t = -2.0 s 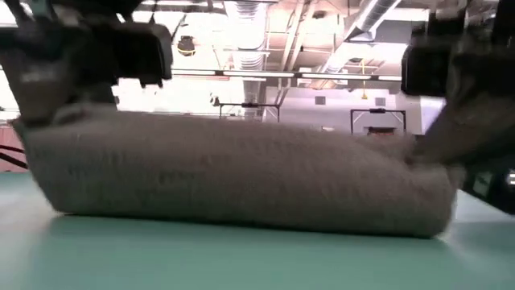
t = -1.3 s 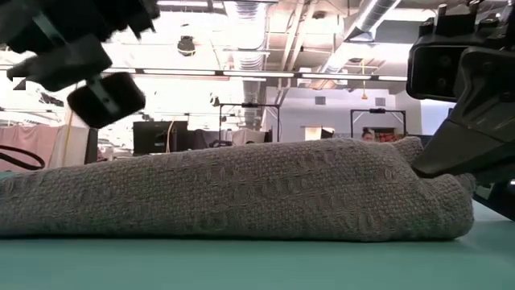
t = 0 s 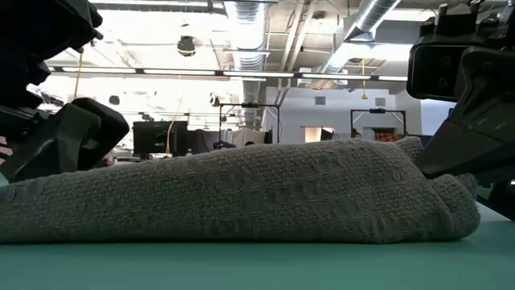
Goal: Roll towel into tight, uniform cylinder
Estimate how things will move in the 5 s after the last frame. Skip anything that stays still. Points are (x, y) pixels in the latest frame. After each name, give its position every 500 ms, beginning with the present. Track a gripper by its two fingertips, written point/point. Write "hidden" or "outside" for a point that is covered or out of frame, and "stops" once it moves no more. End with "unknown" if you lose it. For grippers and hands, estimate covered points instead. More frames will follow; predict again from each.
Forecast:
grey woven towel: (229, 195) (227, 191) (217, 180) (216, 172) (221, 175) (227, 179) (227, 180) (226, 180) (227, 186) (231, 194) (235, 196)
robot's left gripper: (57, 245)/outside outside outside (20, 109)/(20, 109) (71, 129)/(68, 122) (163, 176)/(160, 161) (146, 182)/(136, 143) (158, 47)/(126, 5) (253, 122)/(229, 93) (246, 174)/(229, 165) (246, 211)/(233, 216)
robot's right gripper: (414, 198)/(414, 202) (438, 197)/(437, 201) (438, 191)/(437, 195) (427, 198)/(427, 202) (431, 203)/(431, 207) (425, 207)/(425, 210) (422, 206)/(422, 209) (407, 201)/(407, 204) (395, 198)/(396, 201) (393, 192)/(396, 203) (394, 185)/(401, 216)

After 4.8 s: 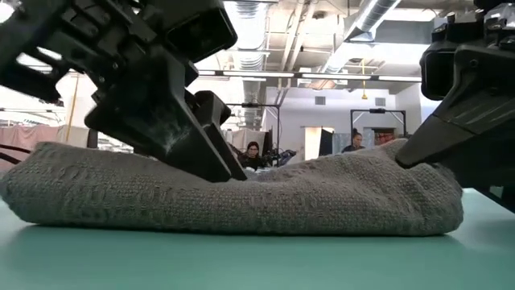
grey woven towel: (232, 195) (241, 198) (250, 200) (264, 200) (270, 202) (265, 201) (263, 200) stops
robot's left gripper: (245, 180)/(231, 177) (248, 215)/(236, 223) (251, 213)/(239, 221) (247, 188)/(234, 194) (189, 169)/(165, 176) (157, 199)/(136, 208) (162, 198)/(141, 207) (160, 200)/(139, 208) (155, 129)/(128, 126) (71, 135)/outside (113, 206)/(52, 231)
robot's right gripper: (391, 186)/(396, 208) (431, 176)/(434, 209) (398, 66)/(390, 99) (367, 226)/(367, 227) (369, 231)/(369, 231) (352, 121)/(350, 126) (448, 177)/(391, 160) (452, 242)/(400, 210) (415, 252)/(406, 246) (410, 250)/(402, 244) (403, 249)/(395, 244)

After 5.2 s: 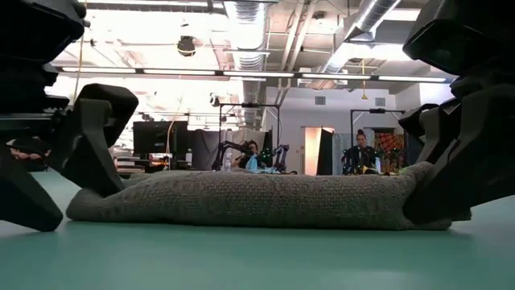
grey woven towel: (266, 201) (259, 199) (260, 198) (261, 198) (235, 195) (215, 195) (214, 193) (214, 194) (222, 197) (234, 191) (234, 184)
robot's left gripper: (122, 205)/(68, 228) (114, 141)/(51, 158) (109, 217)/(49, 242) (97, 246)/(92, 247) outside outside (92, 3)/outside (191, 146)/(177, 141) (186, 186)/(175, 185) (195, 194)/(185, 191) (206, 187)/(197, 182)
robot's right gripper: (402, 249)/(395, 244) (402, 249)/(395, 244) (402, 249)/(395, 245) (418, 256)/(410, 253) (427, 168)/(422, 178) (406, 265)/(407, 270) (401, 264)/(403, 269) (396, 259)/(398, 265) (375, 217)/(382, 239) (427, 167)/(422, 196) (424, 100)/(400, 128)

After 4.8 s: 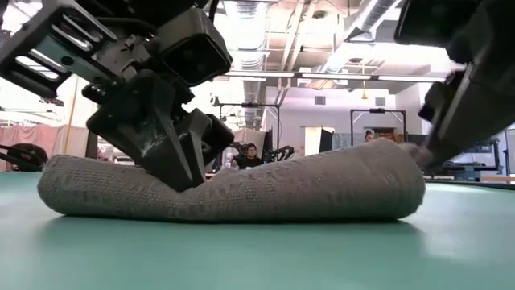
grey woven towel: (237, 187) (227, 179) (221, 173) (224, 176) (228, 179) (232, 181) (231, 186) (236, 190) stops
robot's left gripper: (201, 188)/(191, 184) (207, 185)/(198, 179) (210, 182)/(202, 176) (211, 182)/(202, 176) (211, 182)/(203, 177) (213, 182)/(204, 177) (210, 182)/(202, 176) (198, 171)/(188, 163) (212, 116)/(203, 106) (159, 108)/(147, 98) (161, 131)/(135, 111)
robot's right gripper: (448, 144)/(425, 171) (358, 78)/(348, 93) (341, 91)/(317, 94) (350, 117)/(326, 113) (421, 51)/(374, 69) (294, 110)/(296, 106) (327, 161)/(321, 149) (343, 198)/(340, 189) (353, 215)/(352, 214) (358, 218)/(357, 219) (358, 221)/(357, 222)

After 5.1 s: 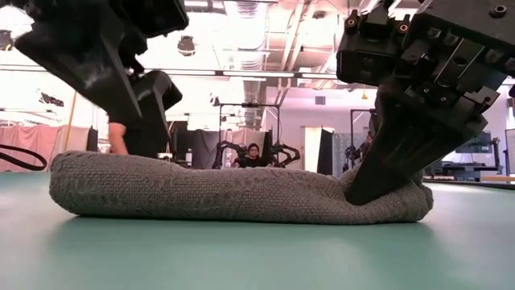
grey woven towel: (239, 193) (239, 193) (244, 194) (269, 197) (283, 197) (283, 193) (282, 194) (281, 198) (288, 195) (290, 194) (282, 197)
robot's left gripper: (166, 139)/(140, 119) (159, 177)/(125, 158) (140, 194)/(121, 184) (154, 189)/(152, 186) (141, 197)/(127, 184) (197, 58)/(176, 37) (254, 161)/(245, 156) (236, 209)/(224, 209) (233, 225)/(220, 227) (230, 228)/(216, 228) (230, 228)/(213, 227)
robot's right gripper: (358, 221)/(357, 222) (358, 222)/(358, 223) (361, 224)/(362, 225) (416, 240)/(415, 242) (400, 233)/(400, 236) (388, 226)/(389, 229) (384, 223)/(386, 225) (382, 221)/(387, 229) (415, 142)/(410, 162) (454, 122)/(398, 134) (411, 187)/(376, 173)

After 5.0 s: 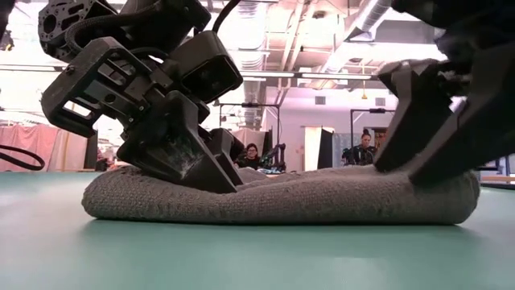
grey woven towel: (282, 197) (283, 195) (284, 193) (286, 194) (290, 195) (295, 197) (269, 191) (244, 185) (228, 182) stops
robot's left gripper: (230, 228)/(213, 227) (230, 186)/(207, 176) (187, 118)/(156, 102) (190, 166)/(154, 168) (192, 191)/(173, 199) (162, 197)/(161, 196) (92, 188)/(91, 187) (76, 187)/(74, 185) (114, 168)/(99, 146) (164, 68)/(148, 54) (257, 136)/(238, 130)
robot's right gripper: (411, 187)/(376, 173) (410, 204)/(381, 186) (403, 202)/(401, 201) (398, 205)/(395, 204) (395, 209)/(393, 207) (417, 214)/(415, 214) (378, 194)/(376, 196) (364, 218)/(364, 221) (346, 223)/(346, 226) stops

